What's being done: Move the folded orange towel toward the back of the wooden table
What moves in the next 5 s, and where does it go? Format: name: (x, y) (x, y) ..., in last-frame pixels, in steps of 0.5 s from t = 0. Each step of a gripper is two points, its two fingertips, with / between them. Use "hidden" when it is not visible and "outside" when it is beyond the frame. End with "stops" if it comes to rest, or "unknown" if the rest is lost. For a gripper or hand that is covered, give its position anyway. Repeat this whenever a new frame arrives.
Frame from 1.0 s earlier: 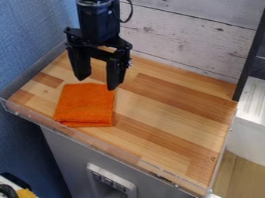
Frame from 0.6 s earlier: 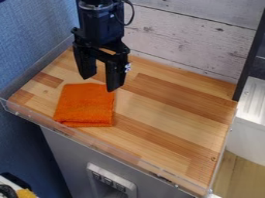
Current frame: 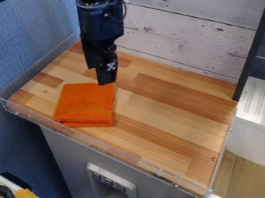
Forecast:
folded orange towel: (86, 105) (86, 105) (86, 105) (86, 105) (86, 105) (86, 104) (88, 96) (88, 90) (87, 85) (86, 80) (86, 76)
black robot gripper: (94, 68)/(106, 84) (96, 63)/(99, 80) (95, 68)/(95, 85) (95, 76)/(94, 93) (94, 87)/(93, 105) (94, 94)/(94, 106) (93, 89)/(98, 94) (98, 81)/(108, 84) (107, 70)/(123, 75) (115, 60)/(138, 66) (120, 54)/(147, 60)

